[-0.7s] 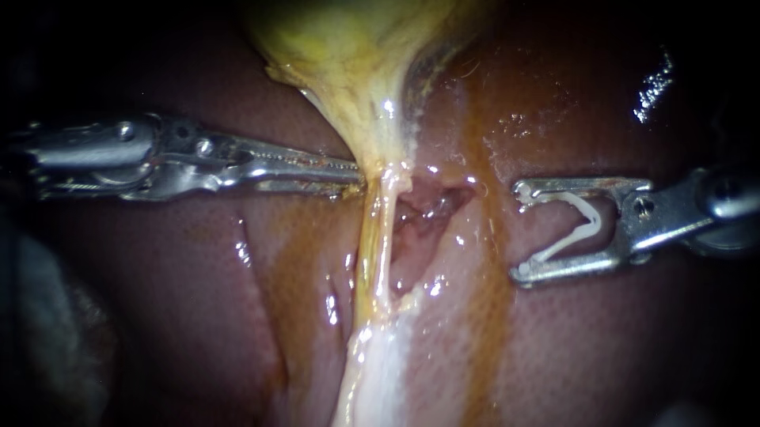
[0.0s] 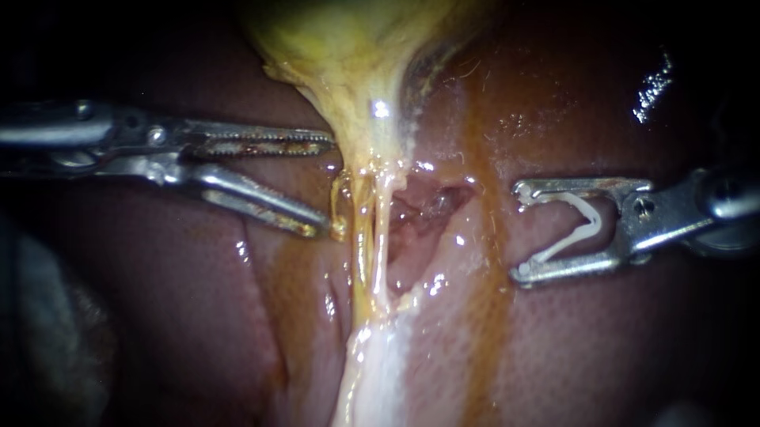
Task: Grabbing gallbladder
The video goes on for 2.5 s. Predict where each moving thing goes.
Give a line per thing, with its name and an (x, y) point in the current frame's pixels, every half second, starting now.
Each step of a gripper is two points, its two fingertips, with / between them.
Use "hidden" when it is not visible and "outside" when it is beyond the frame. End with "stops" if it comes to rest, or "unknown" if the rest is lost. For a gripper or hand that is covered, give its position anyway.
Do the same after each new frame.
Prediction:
left gripper: (336, 142)/(332, 231) (329, 132)/(326, 225) (350, 145)/(349, 216) (360, 163)/(361, 197) (352, 161)/(350, 176) (312, 152)/(309, 166)

